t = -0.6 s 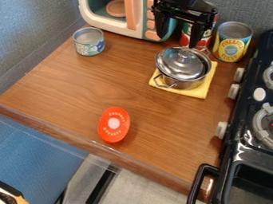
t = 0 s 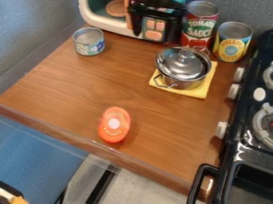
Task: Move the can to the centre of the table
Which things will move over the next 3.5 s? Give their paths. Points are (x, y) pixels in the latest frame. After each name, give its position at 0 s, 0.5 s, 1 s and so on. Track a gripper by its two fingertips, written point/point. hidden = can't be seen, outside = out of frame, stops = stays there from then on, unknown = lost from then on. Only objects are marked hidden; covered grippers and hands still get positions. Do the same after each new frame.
small blue tuna can: (89, 41) (89, 41) (89, 41) (89, 41) (89, 41) (91, 43) (100, 49) (114, 61)
black robot gripper: (137, 34)/(167, 42) (105, 30)/(135, 35) (73, 25)/(102, 29) (64, 24)/(91, 25) (72, 23)/(99, 24) (76, 30)/(103, 30) (87, 43)/(114, 41) (102, 54)/(129, 52)

